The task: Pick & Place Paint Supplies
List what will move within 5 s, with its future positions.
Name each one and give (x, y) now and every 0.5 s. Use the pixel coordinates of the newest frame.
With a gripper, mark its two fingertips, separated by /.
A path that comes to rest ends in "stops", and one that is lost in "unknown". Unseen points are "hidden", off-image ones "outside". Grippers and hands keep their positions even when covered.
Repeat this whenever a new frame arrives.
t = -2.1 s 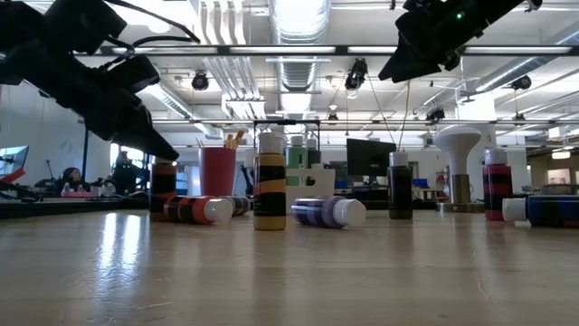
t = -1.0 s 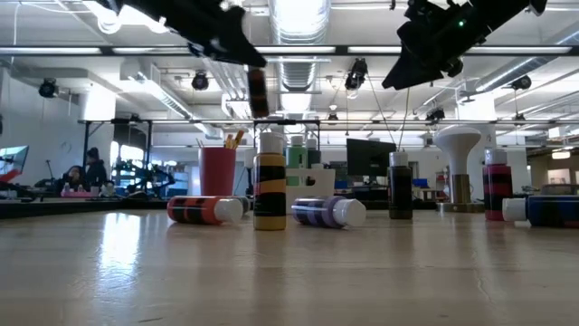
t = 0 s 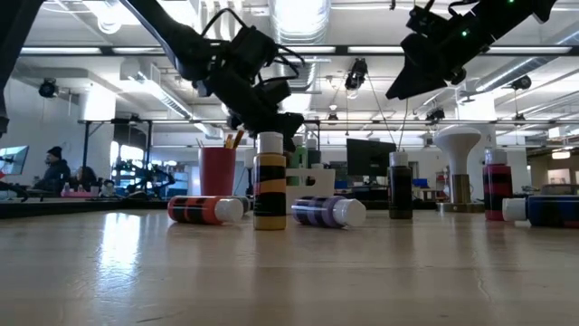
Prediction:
robot's left gripper: (284, 146)/(292, 148) (275, 157)/(282, 158) (274, 167)/(282, 168) (274, 156)/(291, 159) (277, 105)/(292, 103) (235, 80)/(245, 72) (204, 93)/(212, 84) (204, 95)/(213, 84) (203, 97)/(211, 86) stops
robot's right gripper: (387, 97)/(398, 98) (388, 101)/(400, 102) (388, 102)/(401, 102) (389, 103)/(401, 103) (390, 104)/(400, 104) (389, 103)/(400, 102) (371, 73)/(387, 82) (367, 69)/(379, 81) (373, 80)/(380, 88) (392, 135)/(400, 143) (386, 154)/(398, 154)

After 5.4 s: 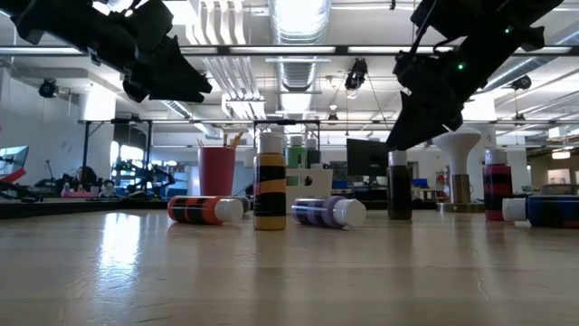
black paint bottle: (400, 186) (399, 186) (399, 187) (399, 187) (399, 187) (394, 179) (369, 153) (344, 164) (319, 175) (310, 187) (311, 189)
robot's right gripper: (387, 147)/(397, 150) (402, 159)/(409, 157) (395, 164)/(403, 164) (388, 161)/(397, 163) (387, 161)/(396, 162) (389, 163)/(396, 164) (360, 108)/(363, 110) (323, 86)/(327, 89) (297, 145)/(302, 145) (300, 167)/(306, 167) (303, 168)/(310, 167)

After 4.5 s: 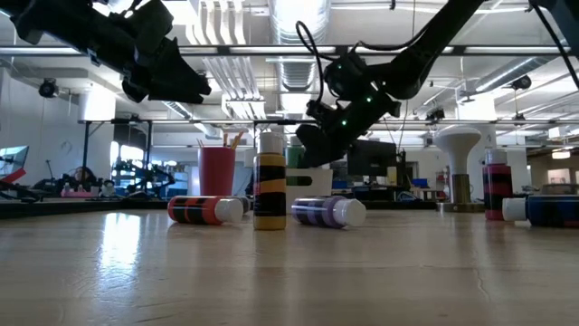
gray paint bottle: (226, 206) (226, 206) (226, 206) (226, 206) (226, 206) (226, 206) (226, 206) (226, 206) (225, 206) (215, 168) (235, 48)
robot's left gripper: (201, 100)/(209, 91) (201, 100)/(209, 91) (201, 100)/(209, 91) (202, 99)/(210, 90) (197, 117)/(210, 106) (222, 150)/(242, 144) (216, 183)/(239, 182) (209, 203)/(232, 205) (214, 211)/(229, 213) (184, 176)/(192, 179) (216, 49)/(213, 56)
robot's right gripper: (300, 167)/(306, 167) (303, 168)/(310, 167) (300, 156)/(312, 154) (310, 100)/(316, 100) (335, 89)/(339, 87) (341, 96)/(347, 93) (343, 99)/(350, 95) (349, 102)/(354, 98) (350, 102)/(357, 97) (354, 105)/(359, 101) (335, 97)/(336, 100)

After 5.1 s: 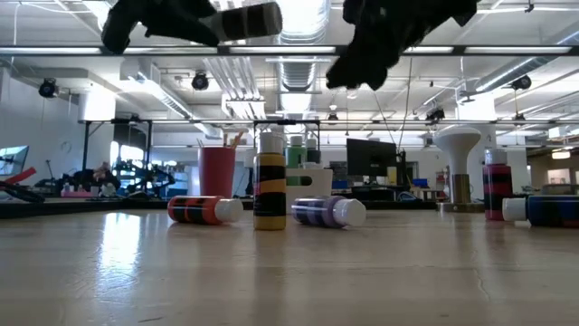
gray paint bottle: (241, 23) (259, 36) (286, 32) (299, 32) (326, 24) (347, 11) (350, 2) (348, 1) (345, 1) stops
robot's left gripper: (223, 30)/(218, 42) (246, 22)/(237, 39) (277, 8)/(269, 25) (290, 10)/(282, 27) (289, 6)/(280, 34) (270, 7)/(275, 1) outside outside outside outside outside
robot's right gripper: (327, 78)/(328, 86) (316, 14)/(312, 38) (311, 21)/(306, 50) (301, 37)/(298, 63) (315, 52)/(315, 61) (343, 30)/(343, 36) (330, 15)/(331, 20) (327, 4)/(327, 10) outside/(327, 2) (330, 10)/(329, 15) (330, 13)/(330, 19)

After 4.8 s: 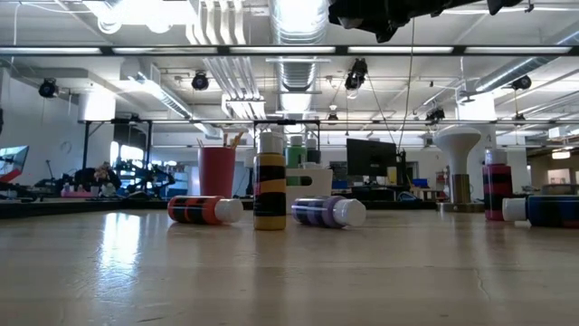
gray paint bottle: (342, 2) (343, 4) (342, 0) (343, 2) (343, 3) (343, 4) (343, 4) (334, 20) (317, 59) (307, 99) (297, 139)
robot's left gripper: outside outside outside outside outside outside outside outside (310, 57)/(316, 55) (301, 112)/(308, 111) (289, 131)/(297, 132)
robot's right gripper: (329, 10)/(329, 16) (330, 13)/(330, 19) (329, 9)/(329, 15) (331, 15)/(330, 21) (331, 16)/(330, 22) (331, 17)/(330, 23) (331, 18)/(330, 23) (336, 30)/(337, 40) (366, 55)/(378, 63) (380, 71)/(392, 75) (380, 73)/(394, 77)

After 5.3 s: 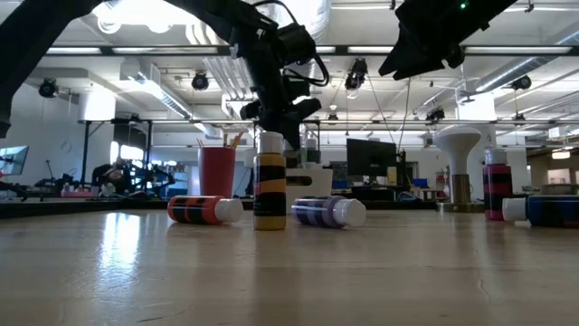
gray paint bottle: (291, 163) (292, 174) (292, 185) stops
robot's left gripper: (287, 146)/(294, 147) (290, 156)/(298, 157) (286, 164)/(294, 165) (288, 165)/(295, 166) (287, 166)/(298, 168) (296, 131)/(307, 131) (279, 66)/(289, 63) (240, 62)/(246, 51) (228, 68)/(229, 53) (228, 61)/(226, 43) (228, 59)/(226, 41)
robot's right gripper: (381, 74)/(394, 78) (382, 76)/(395, 80) (382, 76)/(395, 80) (383, 76)/(394, 80) (382, 76)/(395, 80) (383, 78)/(395, 81) (389, 86)/(400, 88) (433, 117)/(439, 115) (476, 132)/(483, 132) (494, 132)/(500, 133) (491, 151)/(499, 157)

